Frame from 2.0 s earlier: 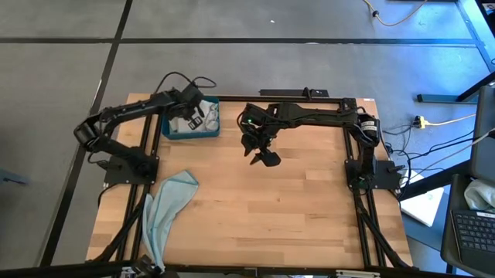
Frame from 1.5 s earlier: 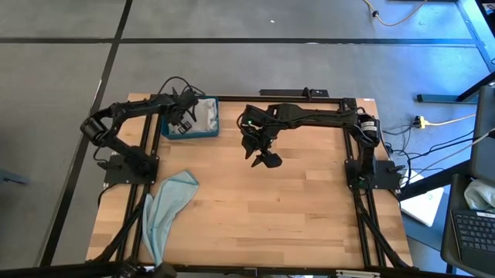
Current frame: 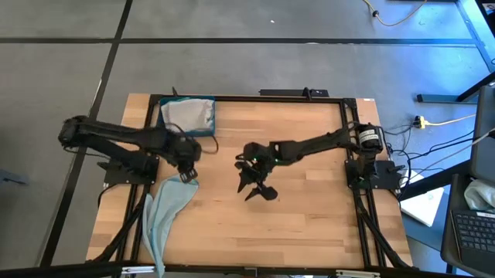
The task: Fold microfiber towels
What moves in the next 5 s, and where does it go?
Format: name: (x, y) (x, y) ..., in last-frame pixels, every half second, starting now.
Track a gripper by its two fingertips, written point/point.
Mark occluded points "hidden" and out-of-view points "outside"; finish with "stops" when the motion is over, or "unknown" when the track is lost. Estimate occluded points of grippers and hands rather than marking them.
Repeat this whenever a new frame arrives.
light blue microfiber towel: (166, 211) (166, 211) (166, 211) (166, 211) (174, 215) (186, 219) (197, 221) (197, 220) (197, 219) (199, 215) (213, 182)
robot's left gripper: (188, 162)/(190, 165) (193, 182)/(195, 191) (193, 182)/(195, 190) (196, 184)/(198, 191) (197, 195)/(197, 195) (226, 198)/(226, 198) (223, 198)/(223, 198) (225, 193)/(225, 193) (225, 193)/(225, 193) (212, 189)/(212, 189) (192, 165)/(192, 165)
robot's right gripper: (245, 200)/(238, 192) (253, 210)/(246, 203) (257, 217)/(251, 211) (258, 217)/(253, 211) (258, 216)/(252, 211) (258, 216)/(252, 210) (247, 205)/(242, 196) (235, 200)/(234, 186) (235, 199)/(236, 188) (235, 182)/(235, 182) (226, 140)/(226, 140)

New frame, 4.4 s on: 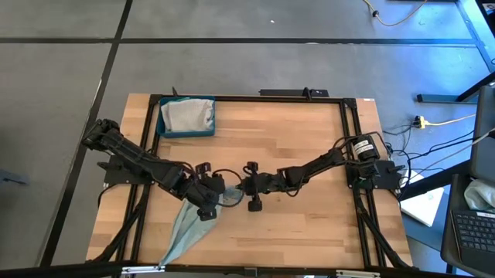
light blue microfiber towel: (198, 218) (210, 189) (219, 174) (229, 171) (240, 169) stops
robot's left gripper: (221, 193)/(221, 193) (190, 169)/(190, 169) (205, 171)/(206, 171) (213, 175)/(217, 184) (220, 172)/(224, 181) (223, 174)/(227, 183) (230, 171)/(233, 180) (236, 170)/(236, 179) (236, 183)/(235, 191) (235, 187)/(234, 195) (233, 184)/(233, 189)
robot's right gripper: (236, 188)/(236, 188) (227, 146)/(227, 145) (228, 136)/(228, 136) (239, 133)/(239, 133) (241, 139)/(241, 139) (244, 146)/(244, 145) (245, 152)/(244, 152) (246, 153)/(246, 153) (246, 153)/(246, 153) (247, 153)/(247, 152) (248, 146)/(247, 146)

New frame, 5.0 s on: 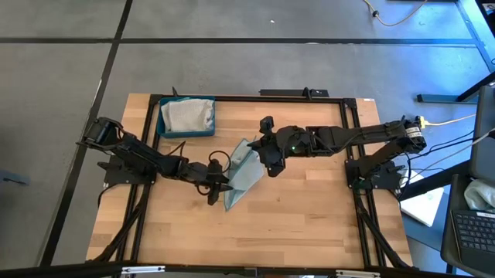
light blue microfiber towel: (243, 171) (236, 162) (230, 152) (219, 130) (232, 156) (247, 186) (247, 190) (246, 190) (245, 189) (244, 185) (244, 183)
robot's left gripper: (233, 184)/(233, 189) (233, 193)/(233, 193) (206, 143)/(206, 143) (197, 121)/(197, 121) (204, 170)/(204, 170) (222, 237)/(222, 237) (221, 236)/(221, 236) (218, 242)/(218, 242) (195, 204)/(195, 204) (192, 192)/(192, 192) (191, 189)/(191, 189)
robot's right gripper: (248, 146)/(247, 146) (250, 138)/(250, 138) (254, 120)/(254, 120) (256, 99)/(256, 98) (283, 155)/(283, 155) (300, 197)/(299, 197) (299, 198)/(299, 197) (285, 193)/(285, 193) (273, 175)/(273, 174) (268, 162)/(268, 162) (265, 157)/(265, 156)

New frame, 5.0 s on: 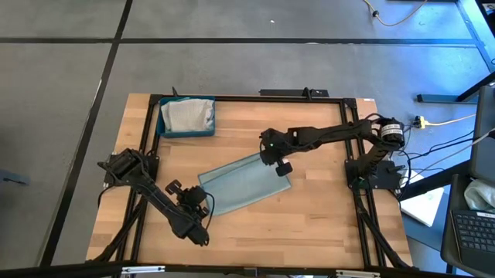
robot's left gripper: (191, 189)/(191, 189) (190, 183)/(192, 185) (189, 186)/(193, 190) (219, 220)/(221, 225) (213, 209)/(213, 217) (216, 211)/(217, 221) (212, 212)/(213, 220) (211, 213)/(212, 213) (217, 211)/(217, 211) (228, 213)/(228, 213) (225, 220)/(225, 220)
robot's right gripper: (265, 157)/(265, 156) (268, 155)/(267, 153) (271, 152)/(270, 148) (281, 191)/(278, 187) (283, 196)/(281, 191) (287, 197)/(285, 193) (284, 199)/(282, 194) (282, 199)/(280, 195) (259, 219)/(257, 214) (247, 225)/(245, 213) (230, 232)/(228, 219)

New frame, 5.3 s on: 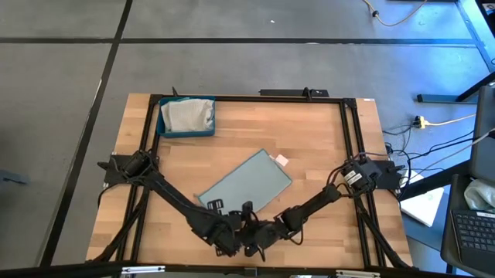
light blue microfiber towel: (246, 188) (246, 188) (246, 189) (248, 194) (252, 194) (259, 188) (265, 188) (268, 193) stops
robot's left gripper: (226, 226)/(226, 226) (229, 225)/(229, 225) (229, 227)/(229, 227) (216, 215)/(217, 217) (218, 202)/(218, 202) (214, 200)/(214, 200) (237, 191)/(239, 197) (257, 209)/(255, 217) (261, 200)/(257, 208) (265, 200)/(260, 211) (267, 200)/(263, 211)
robot's right gripper: (228, 230)/(228, 219) (228, 231)/(227, 221) (227, 226)/(227, 225) (233, 239)/(233, 238) (234, 221)/(234, 221) (259, 196)/(260, 196) (262, 205)/(262, 204) (273, 210)/(273, 209) stops

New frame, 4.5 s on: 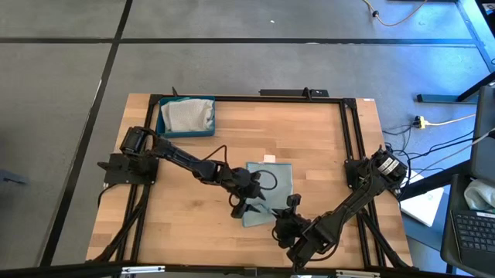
light blue microfiber towel: (268, 193) (268, 193) (269, 192) (270, 190) (271, 186) (270, 183) (270, 181) stops
robot's left gripper: (265, 200)/(260, 211) (267, 200)/(263, 211) (263, 203)/(262, 209) (260, 199)/(260, 199) (257, 184)/(257, 184) (255, 169)/(255, 169) (256, 170)/(256, 170) (256, 165)/(256, 167) (258, 187)/(258, 190) (254, 195)/(253, 198) (253, 196)/(250, 203)
robot's right gripper: (272, 211)/(272, 210) (272, 211)/(272, 210) (272, 209)/(272, 208) (279, 203)/(279, 203) (283, 190)/(283, 190) (284, 171)/(284, 171) (283, 169)/(284, 168) (286, 167)/(288, 164) (282, 170)/(287, 163) (279, 200)/(282, 190) (278, 215)/(279, 204)

